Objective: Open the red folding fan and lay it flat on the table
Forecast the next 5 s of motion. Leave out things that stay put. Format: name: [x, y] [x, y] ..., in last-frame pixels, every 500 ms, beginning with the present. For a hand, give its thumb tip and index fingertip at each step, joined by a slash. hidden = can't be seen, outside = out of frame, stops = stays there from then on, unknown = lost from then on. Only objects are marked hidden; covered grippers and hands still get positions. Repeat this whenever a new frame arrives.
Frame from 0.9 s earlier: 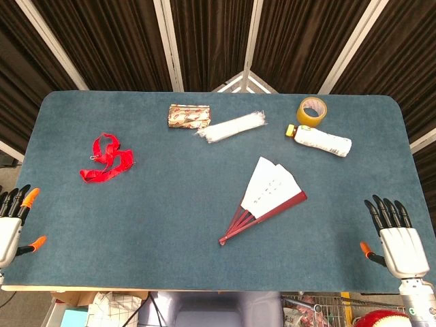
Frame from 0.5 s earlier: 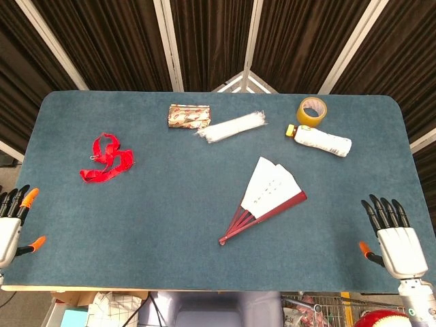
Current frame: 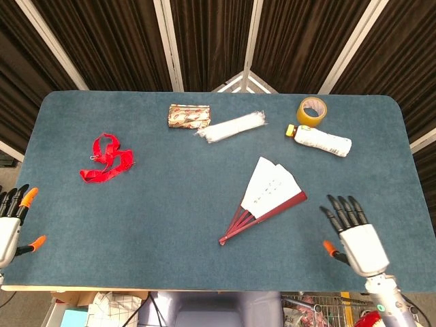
red and white folding fan: [266, 194] [266, 194] [266, 194] [266, 195] [266, 197] [266, 200] [263, 193] [252, 184] [240, 180] [225, 183] [213, 188]
left robot hand: [45, 236]/[37, 188] [47, 236]/[40, 188] [46, 236]/[38, 188] [46, 235]/[36, 187] [46, 235]/[36, 186] [46, 234]/[36, 186] [46, 231]/[36, 182] [69, 207]/[62, 157] [108, 185]/[108, 138] [144, 179]/[151, 137] [172, 183]/[183, 146]
right robot hand: [324, 241]/[320, 207] [283, 238]/[279, 219] [267, 239]/[264, 221] [257, 238]/[256, 220] [252, 236]/[251, 222] [249, 234]/[248, 225] [250, 208]/[252, 204] [241, 182]/[247, 180] [228, 177]/[235, 174] [213, 181]/[220, 178] [201, 187]/[208, 183]

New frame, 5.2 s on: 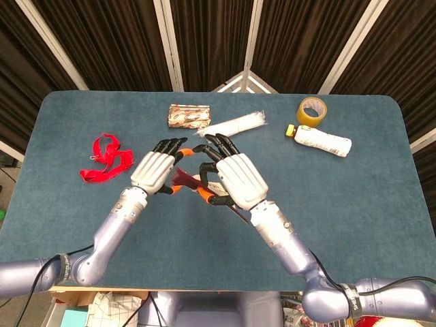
red and white folding fan: [210, 190] [209, 192] [208, 190] [221, 176] [229, 171] [236, 171] [243, 176] [240, 186] [226, 191] stops
left robot hand: [182, 185]/[194, 152] [195, 198]/[201, 169] [184, 191]/[187, 181] [154, 178]/[156, 170] [141, 174]/[141, 166] [148, 176]/[147, 169] [154, 185]/[154, 177] [151, 201]/[154, 188] [138, 210]/[146, 186] [122, 216]/[132, 172] [101, 219]/[106, 168]
right robot hand: [198, 189]/[205, 185] [198, 189]/[205, 186] [208, 190]/[214, 187] [240, 189]/[245, 183] [266, 190]/[270, 186] [278, 191]/[282, 188] [286, 197]/[290, 193] [293, 214]/[292, 205] [300, 232]/[288, 209] [312, 242]/[292, 200] [324, 237]/[318, 190]

